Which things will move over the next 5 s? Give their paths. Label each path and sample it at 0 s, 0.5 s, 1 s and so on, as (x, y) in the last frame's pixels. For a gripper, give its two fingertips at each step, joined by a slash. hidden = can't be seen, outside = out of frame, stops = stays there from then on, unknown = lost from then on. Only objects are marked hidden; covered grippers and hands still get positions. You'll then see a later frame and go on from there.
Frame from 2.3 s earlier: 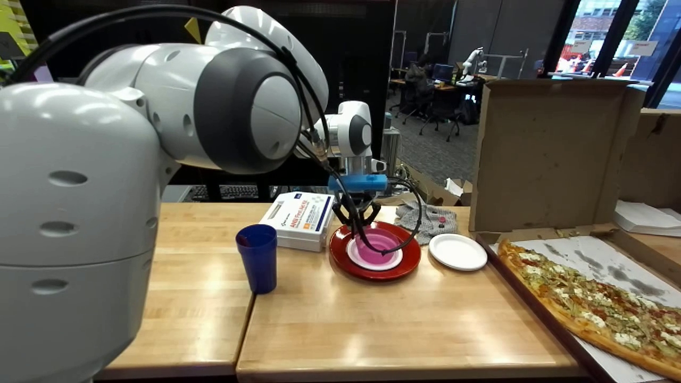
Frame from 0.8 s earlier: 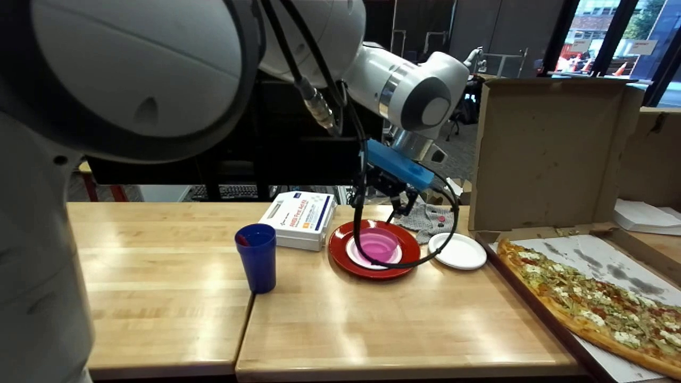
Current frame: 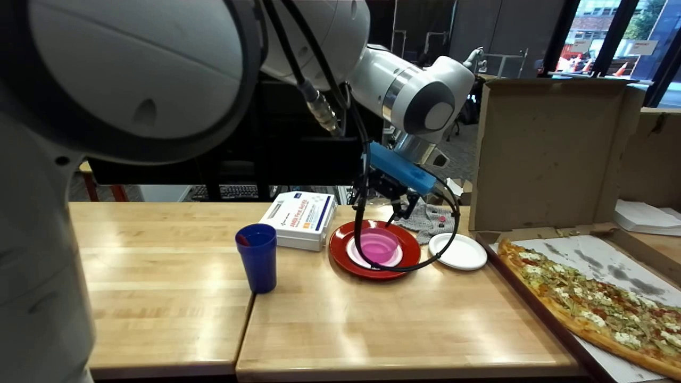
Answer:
gripper: (385, 226)/(354, 206) (384, 229)/(353, 209) (385, 236)/(356, 215) (392, 245)/(368, 219) (397, 256)/(375, 227) (393, 272)/(373, 241) (383, 278)/(365, 246) (380, 284)/(364, 251) (390, 291)/(374, 257) (388, 284)/(374, 250) (387, 279)/(375, 246)

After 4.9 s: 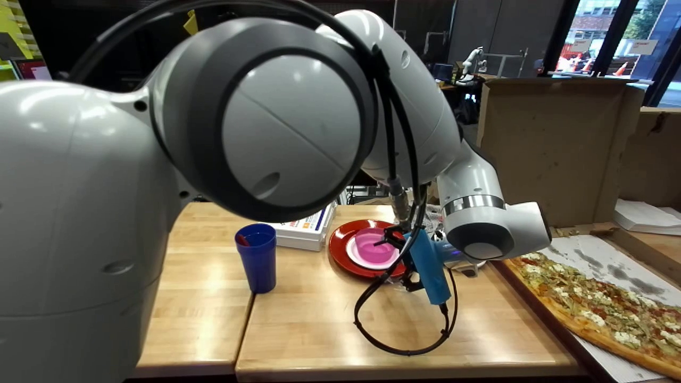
gripper: (388, 280)/(375, 247) (387, 277)/(375, 244) (387, 280)/(373, 247) (384, 278)/(370, 245) (387, 276)/(378, 243) (392, 273)/(386, 239) (394, 270)/(389, 238) (395, 274)/(391, 241) (390, 265)/(389, 248) (395, 255)/(395, 253) (399, 253)/(399, 251)

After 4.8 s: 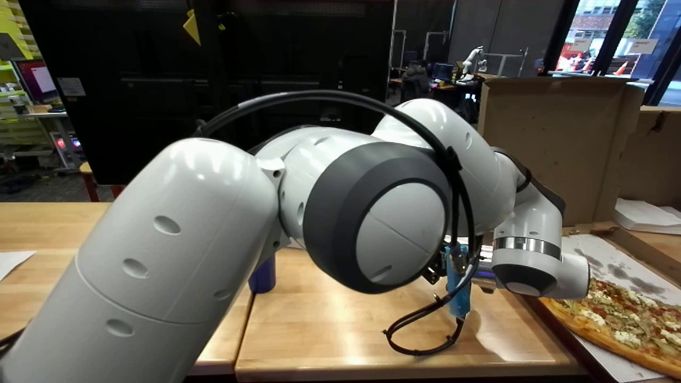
gripper: (398, 254)/(398, 252) (399, 255)/(399, 253) (406, 262)/(406, 260) (411, 266)/(411, 264) (413, 271)/(413, 269) (416, 274)/(416, 272) (415, 276)/(415, 274) (415, 277)/(415, 275) (417, 275)/(417, 274) (410, 278)/(410, 276) (402, 279)/(402, 277)

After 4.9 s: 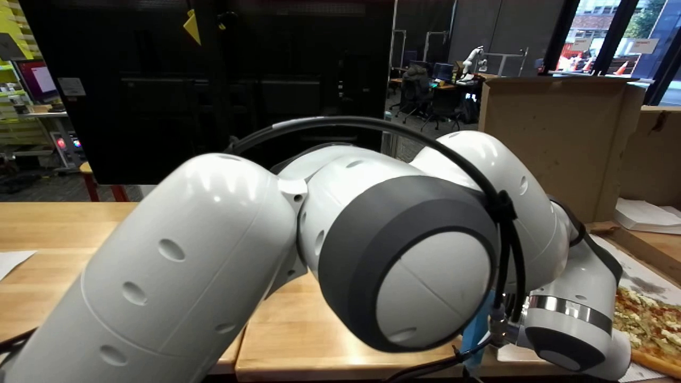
gripper: (402, 279)/(403, 277) (401, 278)/(402, 276) (399, 275)/(399, 273) (397, 275)/(398, 271) (396, 286)/(401, 263) (400, 292)/(407, 256) (404, 287)/(413, 251) (425, 290)/(431, 253) (454, 282)/(454, 245) (465, 285)/(464, 250) (456, 277)/(454, 240)

